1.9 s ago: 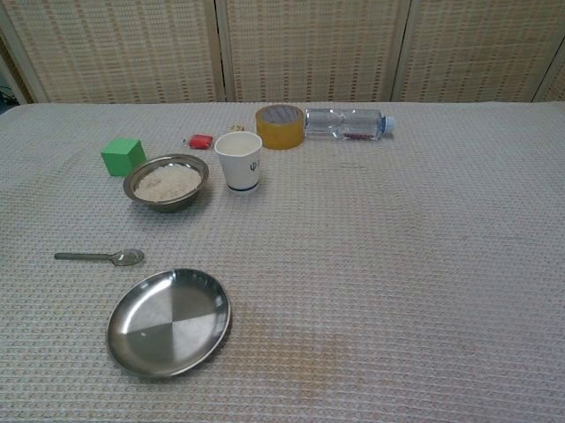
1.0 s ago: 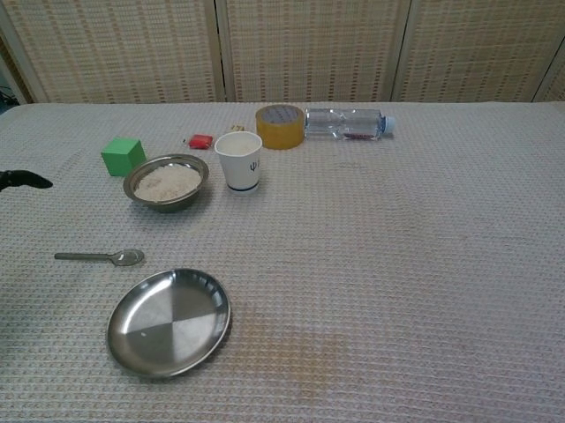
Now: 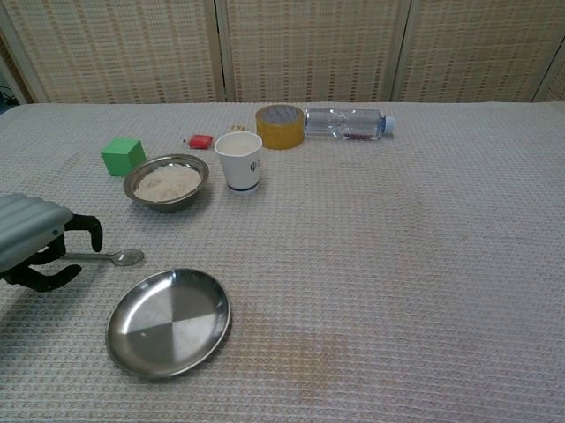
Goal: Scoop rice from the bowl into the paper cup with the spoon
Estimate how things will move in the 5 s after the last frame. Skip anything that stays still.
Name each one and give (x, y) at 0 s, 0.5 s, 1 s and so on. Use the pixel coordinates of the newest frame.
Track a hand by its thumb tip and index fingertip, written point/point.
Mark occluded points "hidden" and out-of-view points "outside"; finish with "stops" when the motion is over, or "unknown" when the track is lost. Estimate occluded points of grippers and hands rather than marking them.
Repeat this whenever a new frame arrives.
clear plastic spoon: (108, 257) (108, 257) (108, 257) (106, 258) (100, 257) (91, 244) (94, 208) (124, 165) (140, 160) (147, 161) (148, 167)
left robot hand: (80, 268)/(98, 250) (87, 264)/(103, 248) (84, 264)/(96, 251) (80, 263)/(88, 253) (75, 259)/(82, 251) (64, 243)/(70, 236) (66, 205)/(71, 198) (95, 159)/(100, 152) (113, 149)/(118, 142) (129, 146)/(135, 139) (134, 150)/(141, 144)

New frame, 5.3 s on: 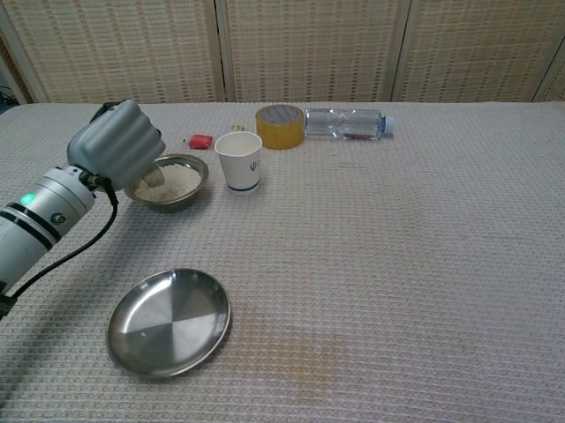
clear plastic spoon: (149, 170) (148, 173) (150, 175) (143, 174) (135, 172) (131, 165) (138, 161) (155, 150) (188, 136) (216, 135) (220, 134)
left robot hand: (138, 152)/(145, 146) (135, 157)/(142, 151) (135, 160)/(142, 154) (124, 162)/(130, 154) (112, 159)/(117, 154) (102, 151)/(106, 146) (109, 148)/(112, 144) (126, 140)/(129, 136) (157, 125)/(161, 122) (187, 121)/(190, 117) (195, 117)/(198, 112)

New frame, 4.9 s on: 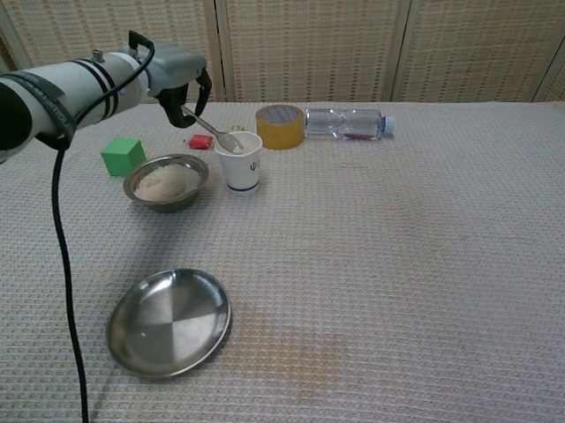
clear plastic spoon: (220, 136) (220, 127) (217, 117) (219, 120) (221, 110) (174, 128) (148, 218) (162, 282) (184, 308) (186, 324) (185, 324)
left robot hand: (194, 119)/(198, 115) (196, 108)/(200, 102) (194, 96)/(199, 90) (201, 100)/(207, 94) (198, 92)/(204, 84) (144, 115)/(149, 109) (115, 209)/(122, 204) (129, 272)/(137, 266) (155, 296)/(161, 290) (155, 296)/(182, 271) (127, 256)/(169, 203)

